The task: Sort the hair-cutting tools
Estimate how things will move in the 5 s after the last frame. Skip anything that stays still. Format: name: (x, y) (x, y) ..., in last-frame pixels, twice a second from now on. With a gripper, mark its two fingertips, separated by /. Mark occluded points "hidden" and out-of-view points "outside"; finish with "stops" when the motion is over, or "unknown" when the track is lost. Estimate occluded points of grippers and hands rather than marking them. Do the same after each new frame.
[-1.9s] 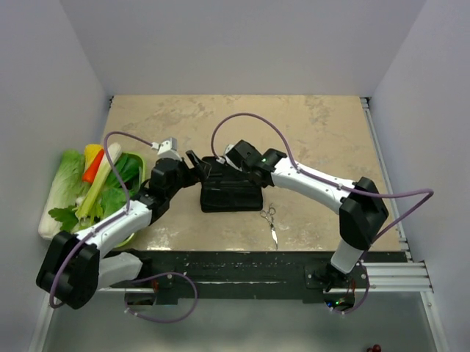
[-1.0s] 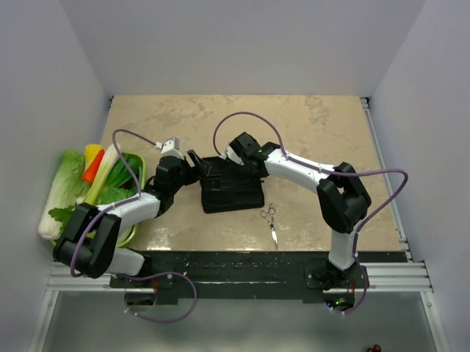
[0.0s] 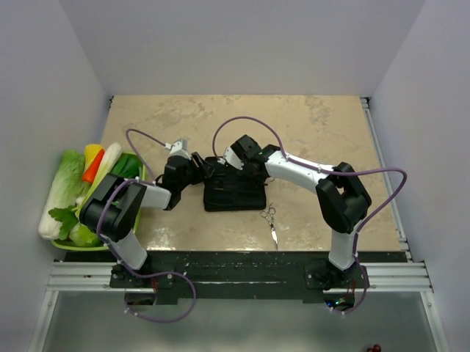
robot's right gripper: (263, 174)/(265, 169) (261, 176)/(262, 172) (254, 178)/(255, 174) (255, 177)/(256, 173) (257, 176)/(259, 172) (251, 179)/(253, 175) (244, 180)/(246, 176) (239, 186)/(243, 175) (244, 175)/(250, 166) (258, 181)/(258, 181) (257, 181)/(257, 181)

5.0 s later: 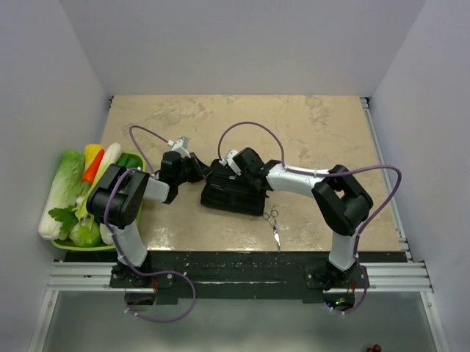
black zip tool case: (235, 188) (235, 188) (235, 188) (236, 189) (237, 191) (241, 199) (241, 204) (239, 205) (236, 191) (234, 174) (233, 166)
silver thinning shears: (239, 179) (239, 179) (239, 179) (241, 180) (240, 184) (240, 190) (238, 193) (236, 194) (233, 180) (229, 165) (223, 159)
robot's left gripper: (210, 170)/(212, 169) (210, 170)/(211, 169) (210, 170)/(211, 170) (211, 170)/(212, 169) (212, 170)/(212, 170) (212, 193)/(213, 193) (202, 198)/(204, 197) (195, 197)/(201, 194) (202, 164)/(209, 162) (210, 162)/(215, 160) (214, 191)/(217, 190)
robot's right gripper: (257, 180)/(258, 180) (258, 180)/(258, 180) (255, 182)/(255, 182) (254, 182)/(254, 182) (255, 175)/(255, 175) (248, 237)/(255, 231) (247, 233)/(260, 226) (240, 236)/(253, 231) (242, 223)/(256, 220) (250, 200)/(265, 199) (257, 170)/(271, 171)

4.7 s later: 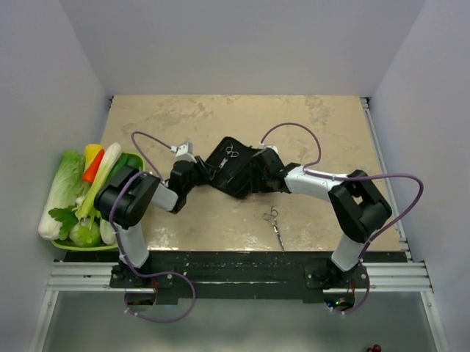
black zip tool case: (235, 167) (231, 165) (227, 163) (225, 162) (225, 162) (225, 165) (230, 170) (236, 173) (238, 174) stops
silver thinning shears: (225, 159) (221, 159) (216, 160) (214, 160) (214, 160) (215, 164) (223, 174) (230, 180) (232, 181) stops
robot's left gripper: (211, 169)/(215, 168) (221, 204)/(225, 204) (239, 174)/(247, 174) (218, 122)/(240, 121) (215, 117)/(236, 118) (207, 138)/(227, 138) (200, 161)/(221, 158) (207, 179)/(227, 176) (199, 185)/(220, 182) (198, 183)/(218, 181) (196, 188)/(216, 187)
robot's right gripper: (254, 189)/(268, 188) (254, 163)/(268, 163) (273, 141)/(290, 141) (259, 167)/(285, 163) (246, 186)/(270, 177) (244, 197)/(267, 189) (241, 203)/(263, 196) (251, 188)/(274, 184) (256, 204)/(280, 196) (259, 221)/(282, 212) (259, 236)/(282, 227)

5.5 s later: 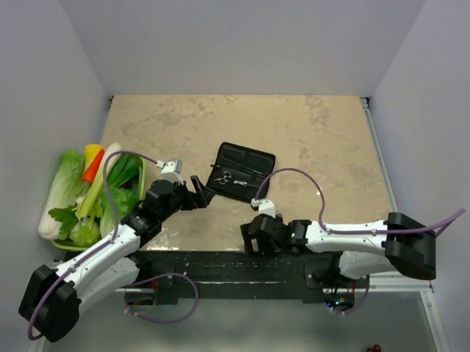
silver pointed scissors: hidden hidden hidden hidden (269, 223) (269, 223) (266, 223) (254, 221) (247, 221) stops
robot's right gripper: (246, 249)/(269, 241) (216, 242)/(239, 235) (226, 225)/(250, 213) (258, 209)/(282, 195) (259, 228)/(274, 208) (258, 234)/(268, 215) (259, 229)/(263, 221) (255, 225)/(257, 223) (227, 221)/(236, 211) (237, 225)/(248, 212) (240, 229)/(248, 215)

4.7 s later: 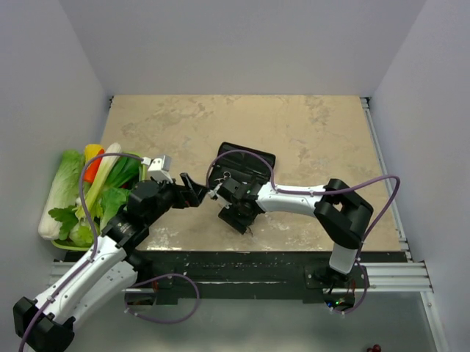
robot's right gripper: (241, 230)/(250, 216) (239, 229)/(247, 215) (241, 226)/(244, 220) (244, 224)/(247, 220) (250, 218)/(255, 210) (243, 226)/(250, 215) (242, 228)/(249, 218) (243, 226)/(247, 221) (245, 226)/(247, 223) (246, 219)/(251, 213) (246, 229)/(254, 220)

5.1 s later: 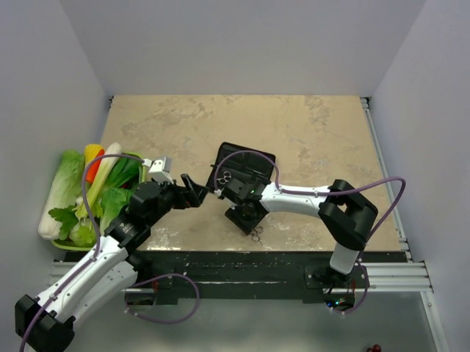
silver pointed scissors: (249, 229) (248, 232) (245, 238) (244, 242) (244, 243) (244, 243) (246, 243) stops
robot's left gripper: (187, 189)/(208, 188) (186, 188)/(206, 189) (186, 192)/(205, 194) (187, 194)/(206, 197) (188, 195)/(207, 197) stops
robot's right gripper: (246, 232)/(255, 223) (242, 237)/(252, 228) (242, 246)/(253, 238) (242, 251)/(253, 245) (242, 252)/(253, 246) (242, 251)/(253, 245) (254, 231)/(257, 229) (249, 236)/(259, 228) (243, 245)/(253, 237) (241, 249)/(252, 242) (242, 248)/(251, 243)

